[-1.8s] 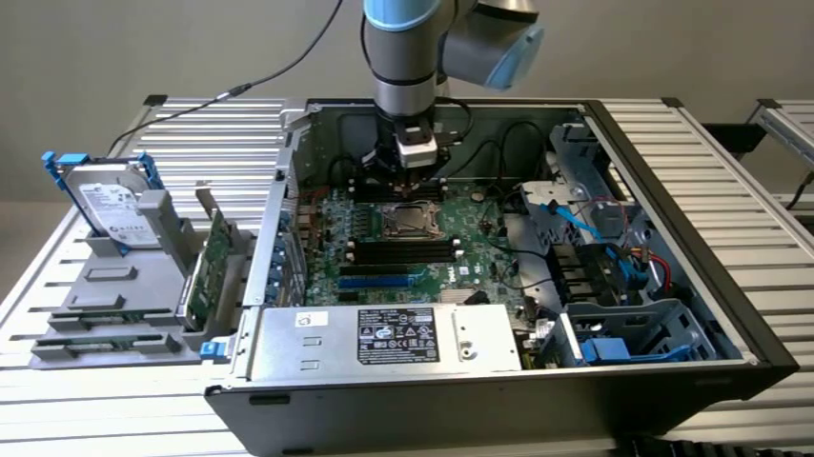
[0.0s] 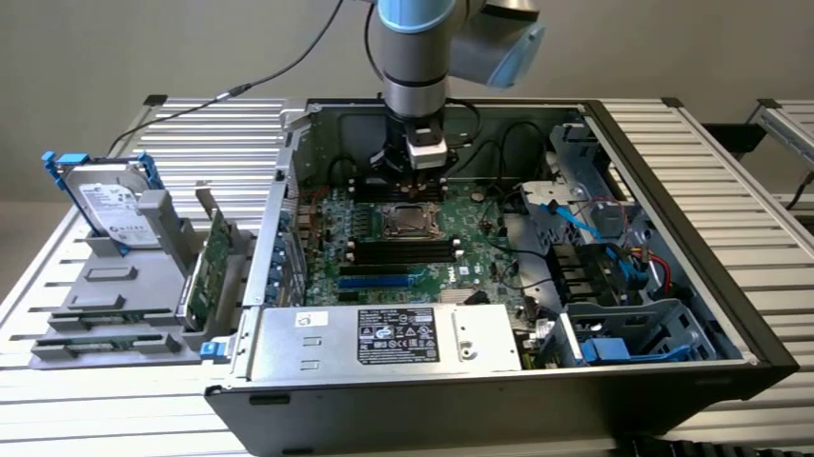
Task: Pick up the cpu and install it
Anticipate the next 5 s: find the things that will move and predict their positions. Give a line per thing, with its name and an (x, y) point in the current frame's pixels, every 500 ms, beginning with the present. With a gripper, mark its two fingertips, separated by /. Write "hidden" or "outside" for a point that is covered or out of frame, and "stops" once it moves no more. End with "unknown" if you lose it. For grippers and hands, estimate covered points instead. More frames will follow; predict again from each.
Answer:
gripper: (413, 200)/(413, 200) (415, 200)/(416, 200) (417, 200)/(418, 200) (419, 200)/(420, 200) (419, 199)/(420, 199) (418, 198)/(419, 198) (418, 194)/(419, 194) (419, 187)/(419, 187) stops

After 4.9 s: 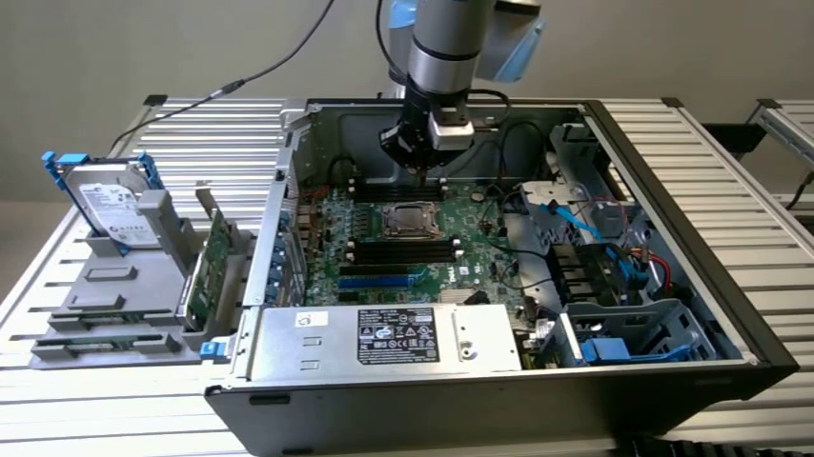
gripper: (418, 182)/(419, 182) (419, 187)/(420, 187) (421, 196)/(421, 196) (422, 202)/(423, 202) (423, 209)/(423, 209) (423, 218)/(423, 218) (423, 229)/(423, 229) (422, 235)/(422, 235) (414, 235)/(414, 235) (403, 235)/(404, 235) (400, 230)/(401, 230)

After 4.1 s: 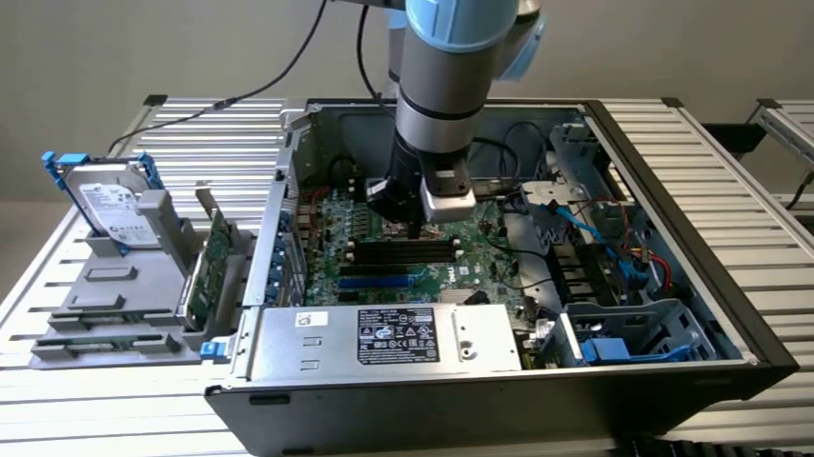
gripper: (412, 235)/(412, 235) (402, 235)/(402, 235) (400, 229)/(401, 229) (398, 224)/(398, 224) (395, 222)/(395, 222) (393, 222)/(393, 222) (392, 222)/(392, 222) (389, 224)/(389, 224) stops

